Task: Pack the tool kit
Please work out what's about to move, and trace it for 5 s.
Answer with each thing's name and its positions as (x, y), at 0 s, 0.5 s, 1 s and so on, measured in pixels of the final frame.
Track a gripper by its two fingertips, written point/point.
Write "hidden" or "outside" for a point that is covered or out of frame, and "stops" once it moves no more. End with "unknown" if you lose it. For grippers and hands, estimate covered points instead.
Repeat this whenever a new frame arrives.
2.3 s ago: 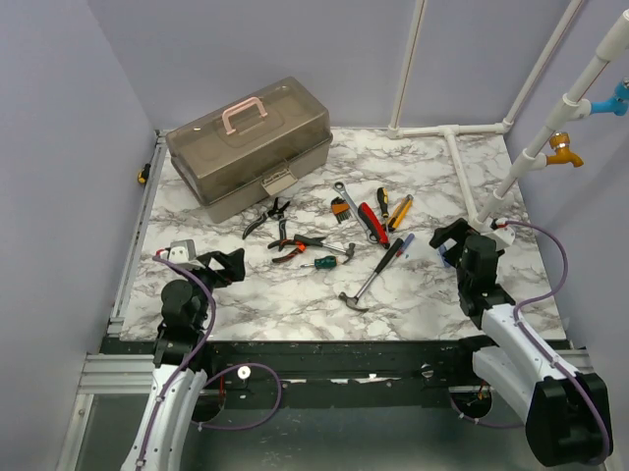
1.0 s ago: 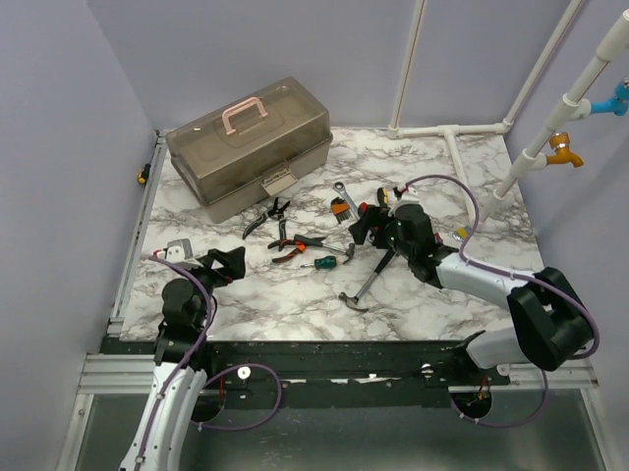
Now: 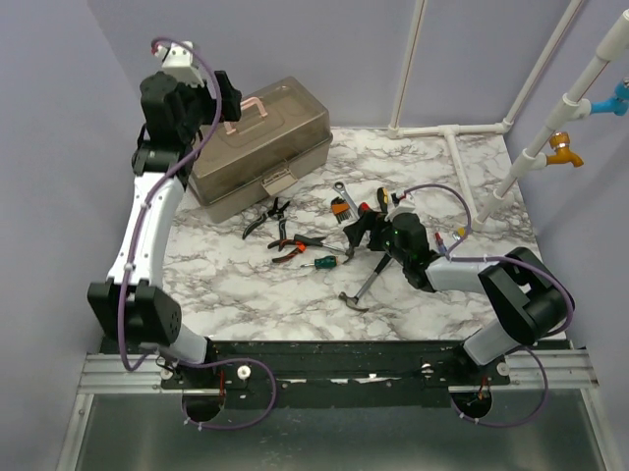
translucent brown toolbox: (250, 149) (250, 149) (250, 149) (257, 152) (256, 168) (269, 187) (270, 189) (260, 188) (251, 188) (247, 188) (246, 188)
small claw hammer: (324, 245) (324, 245) (324, 245) (324, 245) (326, 244) (350, 242) (358, 241) stops
orange and black long-nose pliers: (294, 248) (294, 248) (294, 248) (294, 248) (319, 252) (346, 257) (353, 258) stops
black and grey pliers: (269, 221) (269, 221) (269, 221) (271, 222) (293, 230) (319, 242) (325, 245) stops
stubby green screwdriver: (321, 263) (321, 263) (321, 263) (321, 263) (326, 266) (339, 283) (343, 288) stops
robot's left gripper: (199, 93)/(237, 92) (224, 99)/(253, 101) (222, 105)/(244, 105) (239, 124)/(239, 124) (243, 140)/(244, 140) (266, 170)/(267, 170) (264, 166)/(266, 166) (229, 162)/(231, 161) (214, 164)/(214, 163) stops
robot's right gripper: (345, 228)/(371, 230) (344, 230)/(369, 231) (344, 230)/(369, 231) (344, 231)/(369, 232) (344, 231)/(370, 233) (345, 231)/(371, 232) (348, 223)/(374, 224) (326, 186)/(349, 191) (310, 168)/(326, 170) (306, 172)/(323, 175) (303, 167)/(318, 169)

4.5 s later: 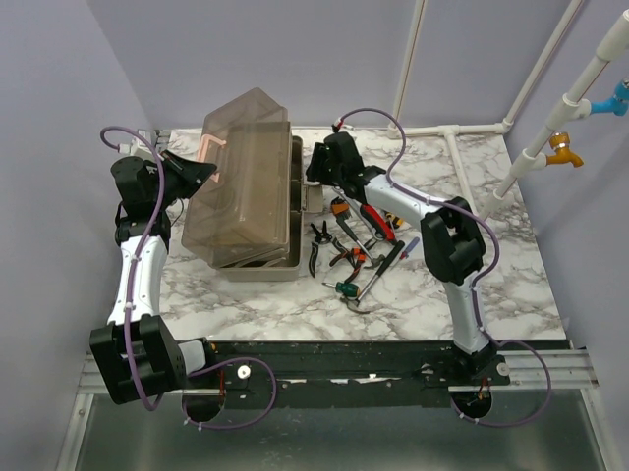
orange and black long-nose pliers: (353, 258) (353, 258) (353, 258) (353, 258) (362, 261) (371, 261) stops
black and grey pliers: (325, 245) (325, 245) (325, 245) (326, 245) (338, 244) (348, 242) stops
robot's left gripper: (211, 164)/(212, 164) (212, 164)/(213, 163) (211, 164)/(212, 163) (185, 167)/(186, 166) (175, 179)/(175, 178) (146, 193)/(157, 168) (138, 175)/(163, 155) (164, 180)/(199, 170) (224, 221)/(256, 223) (272, 254)/(298, 264) (282, 283)/(305, 289)
robot's right gripper: (307, 173)/(323, 175) (302, 166)/(317, 168) (299, 170)/(305, 171) (315, 171)/(316, 171) (329, 172)/(329, 172) (335, 171)/(336, 171) (335, 171)/(338, 172) (334, 161)/(356, 163) (364, 191)/(391, 190) (362, 228)/(386, 219) (351, 233)/(371, 223)

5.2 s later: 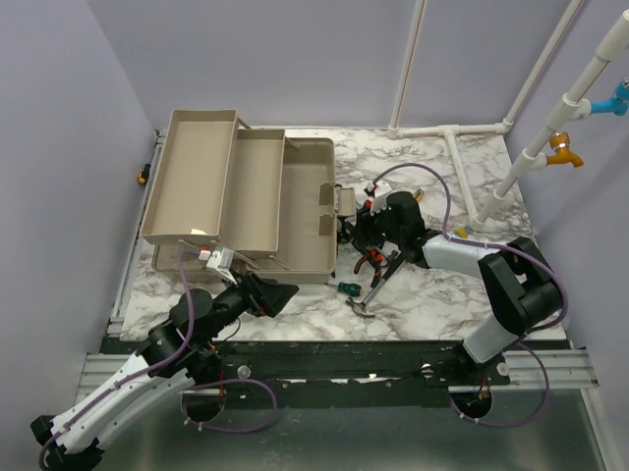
small claw hammer: (368, 243) (371, 244) (372, 244) (374, 243) (382, 221) (325, 205) (300, 227) (298, 238) stops
robot's left gripper: (276, 281)/(296, 285) (270, 283)/(292, 286) (269, 282)/(291, 284) (256, 284)/(278, 281) (252, 281)/(277, 280) (243, 269)/(271, 271) (237, 272)/(266, 275) (236, 274)/(264, 276) (243, 278)/(269, 279) (241, 273)/(267, 277) (235, 267)/(265, 274)
robot's right gripper: (351, 233)/(362, 227) (365, 228)/(366, 228) (363, 232)/(382, 228) (366, 237)/(370, 236) (382, 211)/(385, 211) (315, 198)/(318, 198) (299, 209)/(302, 210) (293, 200)/(322, 206) (351, 223)/(383, 231) (363, 244)/(388, 258) (353, 253)/(368, 265)

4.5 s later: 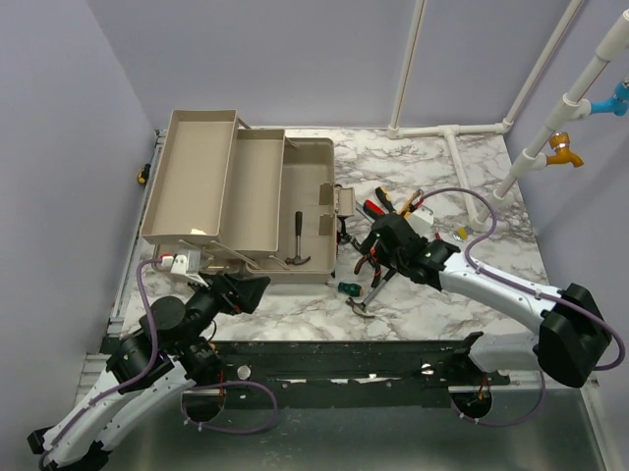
orange and black long-nose pliers: (371, 261) (375, 255) (379, 249) (375, 216) (322, 215) (300, 225) (292, 250) stops
robot's left gripper: (241, 274)/(267, 277) (235, 267)/(266, 274) (232, 269)/(264, 277) (230, 265)/(263, 278) (233, 264)/(266, 280) (232, 264)/(265, 280) (233, 264)/(265, 281) (237, 265)/(269, 282) stops
robot's right gripper: (364, 244)/(390, 258) (353, 253)/(368, 264) (369, 259)/(370, 259) (365, 230)/(368, 230) (314, 232)/(316, 232) (290, 228)/(303, 238) (311, 210)/(335, 220) (375, 243)/(407, 257) (382, 261)/(405, 272) (395, 270)/(400, 273) (396, 253)/(400, 256)

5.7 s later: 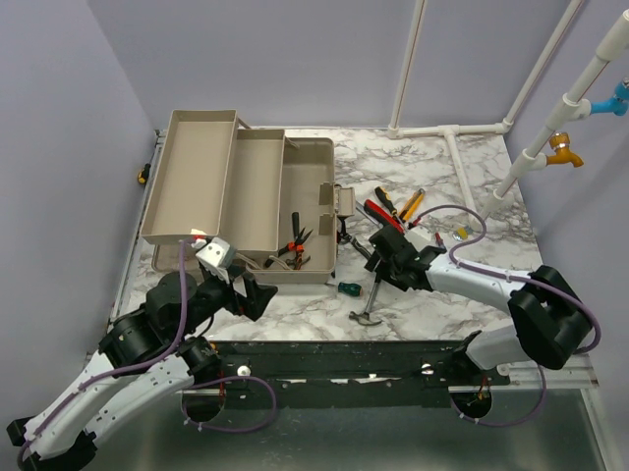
large claw hammer: (375, 286) (375, 279) (370, 256) (338, 222) (317, 222) (312, 228) stops
black and yellow screwdriver: (391, 210) (391, 210) (391, 210) hidden hidden hidden (391, 210) (391, 210) (389, 213) (383, 230) (369, 251)
robot's left gripper: (245, 268)/(276, 287) (246, 269)/(277, 287) (240, 268)/(270, 288) (241, 268)/(271, 287) (240, 267)/(270, 286) (243, 267)/(273, 286) (245, 268)/(275, 287) (246, 268)/(276, 288) (247, 268)/(276, 288) (264, 268)/(293, 283) (304, 247)/(331, 250)
robot's right gripper: (371, 265)/(392, 278) (377, 272)/(378, 273) (384, 242)/(385, 242) (339, 211)/(340, 211) (299, 198)/(320, 204) (329, 201)/(354, 202) (398, 210)/(420, 217) (387, 200)/(406, 204) (385, 205)/(388, 205) (382, 213)/(384, 214) (363, 237)/(364, 236)

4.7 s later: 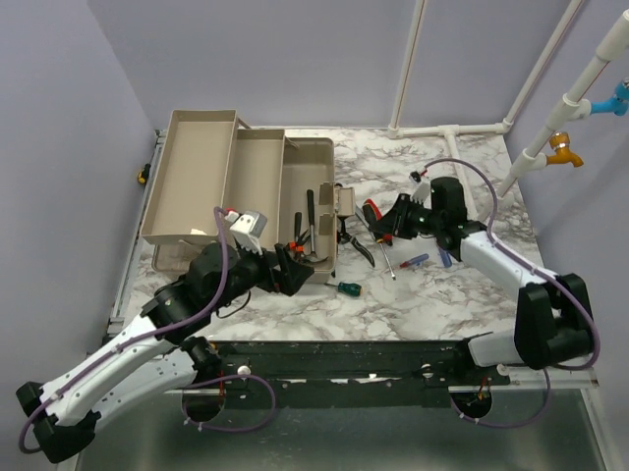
black and yellow screwdriver: (379, 242) (360, 258) (354, 263) (351, 260) (349, 259) (329, 248) (295, 226) (266, 210) (243, 212) hidden hidden
robot's left gripper: (284, 259)/(313, 268) (320, 236)/(345, 236) (340, 229)/(349, 228) (339, 231)/(350, 230) (337, 235)/(346, 234) (334, 235)/(339, 235) (241, 181)/(250, 180) (250, 172)/(259, 174) (253, 181)/(278, 186) (255, 189)/(290, 196) (256, 219)/(288, 226)
robot's right gripper: (372, 228)/(374, 229) (352, 248)/(353, 246) (343, 254)/(343, 253) (342, 251)/(343, 250) (340, 248)/(341, 246) (337, 252)/(342, 244) (352, 237)/(365, 229) (389, 226)/(417, 234) (408, 214)/(436, 228) (404, 197)/(429, 210) (401, 210)/(415, 216)

